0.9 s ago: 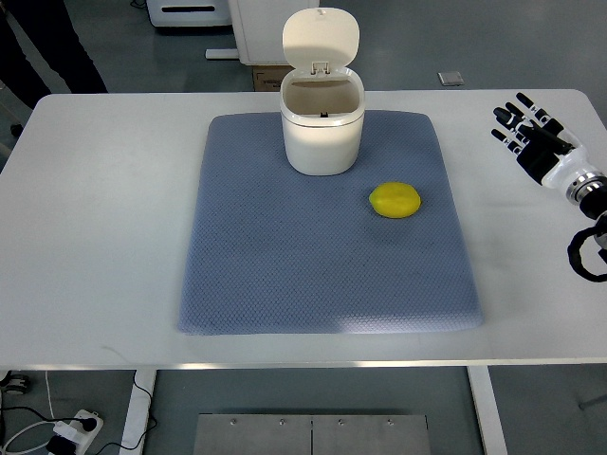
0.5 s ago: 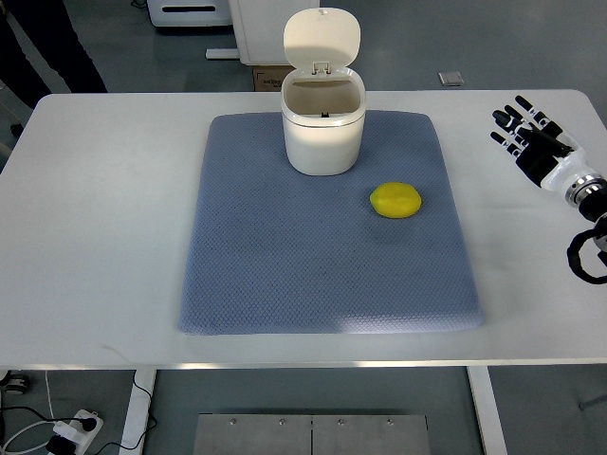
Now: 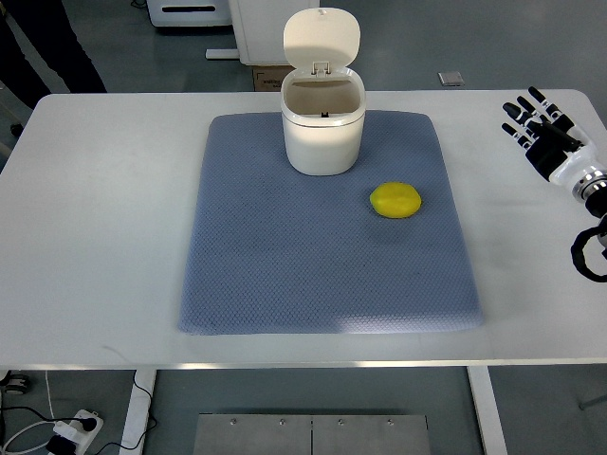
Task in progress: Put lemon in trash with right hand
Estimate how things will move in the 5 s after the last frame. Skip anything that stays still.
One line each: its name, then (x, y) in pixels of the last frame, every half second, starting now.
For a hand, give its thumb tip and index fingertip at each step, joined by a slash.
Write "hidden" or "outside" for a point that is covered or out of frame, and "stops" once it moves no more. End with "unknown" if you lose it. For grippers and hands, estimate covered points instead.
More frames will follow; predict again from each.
black and white robot hand: (505, 104)/(530, 88) (518, 98)/(545, 81) (520, 103)/(550, 79) (501, 141)/(530, 99) (490, 159)/(508, 92) (431, 186)/(435, 106) (407, 211)/(399, 135) (392, 225)/(377, 155) (393, 226)/(376, 165) (394, 224)/(378, 171) (391, 221)/(377, 175)

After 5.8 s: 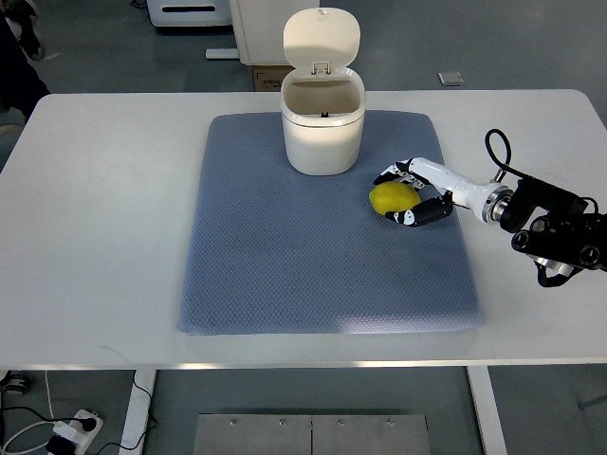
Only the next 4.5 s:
yellow lemon: (395, 199) (399, 140) (403, 80) hidden hidden hidden hidden hidden hidden hidden
black and white robot hand: (386, 215)/(375, 182) (389, 155)/(379, 119) (391, 95)/(384, 57) (373, 88)/(366, 46) (349, 97)/(342, 50) (326, 105)/(317, 54) (330, 118)/(322, 51) (358, 133)/(351, 53) (420, 139)/(424, 62) (464, 133)/(485, 64)

